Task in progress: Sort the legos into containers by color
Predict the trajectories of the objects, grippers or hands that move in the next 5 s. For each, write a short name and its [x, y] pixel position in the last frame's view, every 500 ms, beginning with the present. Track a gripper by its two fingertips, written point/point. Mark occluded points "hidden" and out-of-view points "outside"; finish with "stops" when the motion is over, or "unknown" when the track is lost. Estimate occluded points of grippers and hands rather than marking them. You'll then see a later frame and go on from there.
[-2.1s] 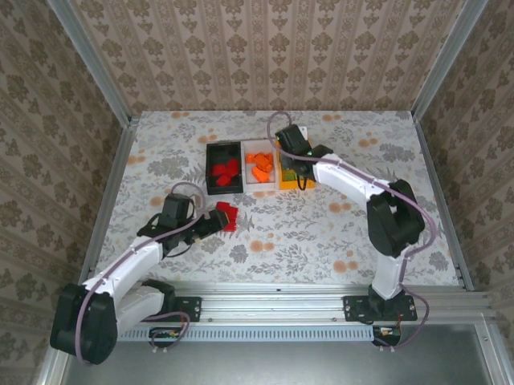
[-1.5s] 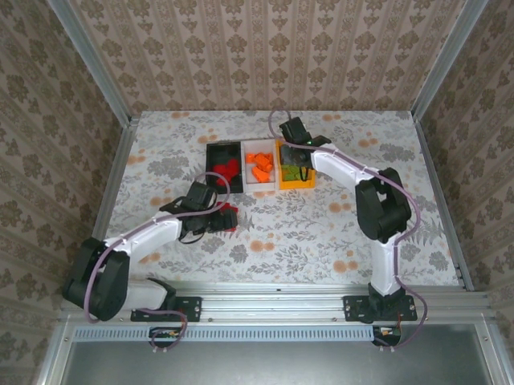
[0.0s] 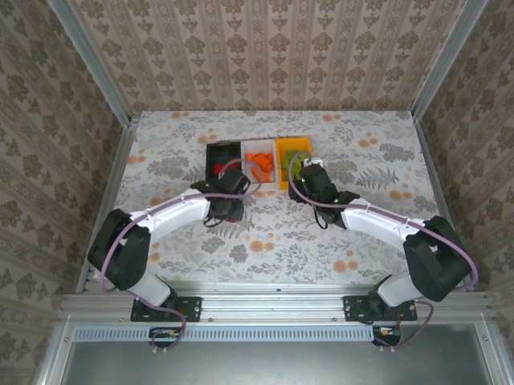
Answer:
red lego brick: [230, 218] hidden [229, 173] hidden [228, 172] hidden hidden [228, 172] hidden [228, 172] [228, 172]
red lego brick: hidden [232, 214] [232, 214] [232, 214] hidden hidden hidden hidden hidden [233, 168] [233, 168]
robot's left gripper: [227, 212]/[236, 213] [223, 167]/[232, 167] [213, 165]/[240, 166] [221, 219]/[242, 220] [227, 219]/[240, 219] [239, 220]/[247, 221] [227, 161]/[235, 161] [219, 164]/[238, 164] [204, 203]/[230, 204] [209, 212]/[229, 212] [210, 211]/[224, 211]

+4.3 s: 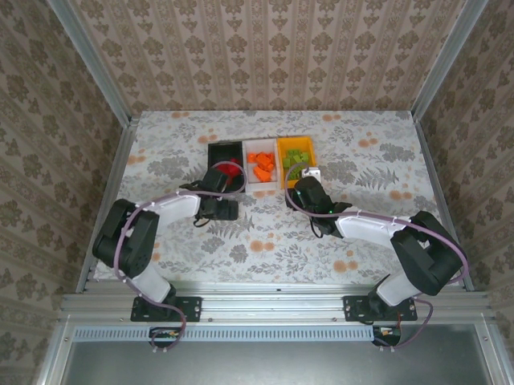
robot's left gripper: [209, 213]/[232, 213] [210, 211]/[225, 211] [211, 211]/[223, 211] [219, 210]/[231, 211] [221, 205]/[232, 206] [225, 181]/[236, 182] [220, 164]/[240, 166] [193, 161]/[224, 162] [155, 196]/[187, 193] [145, 199]/[173, 195] [149, 182]/[176, 179]
robot's right gripper: [291, 191]/[308, 190] [290, 191]/[306, 190] [290, 191]/[306, 190] [290, 191]/[306, 190] [290, 191]/[306, 190] [290, 191]/[306, 190] [291, 190]/[307, 188] [287, 190]/[306, 187] [274, 177]/[307, 165] [339, 173]/[372, 174] [350, 180]/[378, 182]

